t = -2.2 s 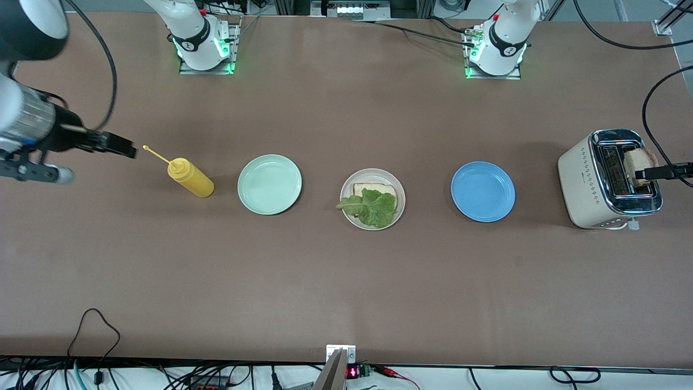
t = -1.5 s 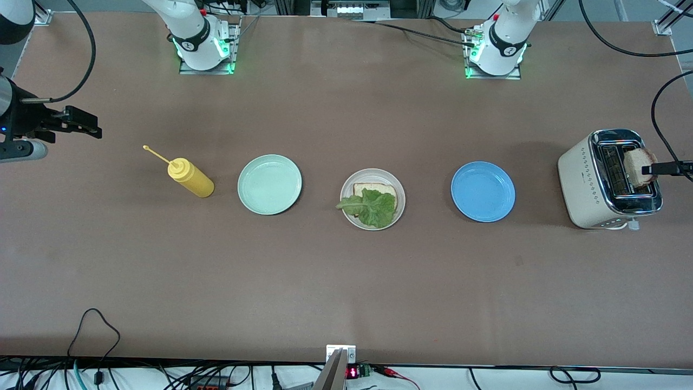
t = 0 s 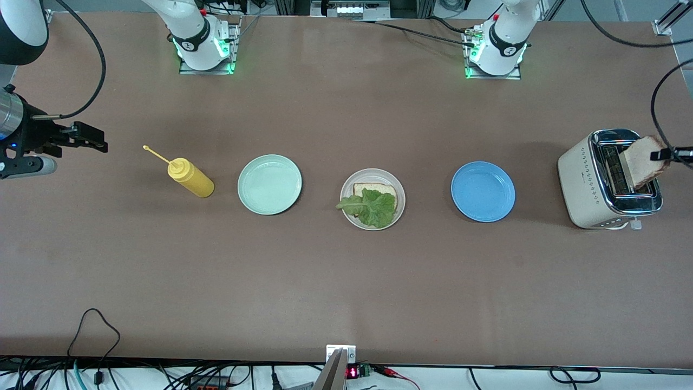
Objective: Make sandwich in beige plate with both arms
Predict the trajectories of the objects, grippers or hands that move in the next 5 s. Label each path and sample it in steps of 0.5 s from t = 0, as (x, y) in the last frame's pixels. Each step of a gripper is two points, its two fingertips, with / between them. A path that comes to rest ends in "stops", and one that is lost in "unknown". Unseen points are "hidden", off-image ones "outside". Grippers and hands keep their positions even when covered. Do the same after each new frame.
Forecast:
slice of toasted bread: (642, 163) (596, 138) (500, 143) (421, 169) (384, 188) (371, 197) (370, 197) (372, 196) stops
robot's left gripper: (651, 157)/(654, 158) (630, 129)/(633, 130) (502, 140)/(505, 141) (426, 168)/(428, 169) (389, 186)/(391, 186) (380, 198)/(382, 198) (377, 192)/(379, 193) (382, 193)/(383, 194) (384, 195)/(388, 197) (391, 204)/(405, 211) (406, 212)/(419, 219)
robot's right gripper: (62, 153)/(104, 148) (56, 156)/(99, 151) stops

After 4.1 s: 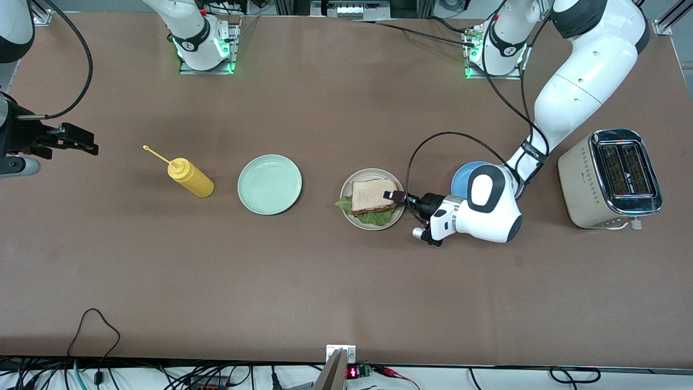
robot's left gripper: (384, 195)/(389, 198) (394, 206)/(408, 214) (408, 212)/(422, 219) (443, 208)/(457, 217) (468, 201)/(487, 212) (516, 192)/(545, 203) (544, 182)/(582, 193) (578, 174)/(625, 179) (607, 157)/(654, 158) (599, 151)/(643, 150) (591, 133)/(634, 131)

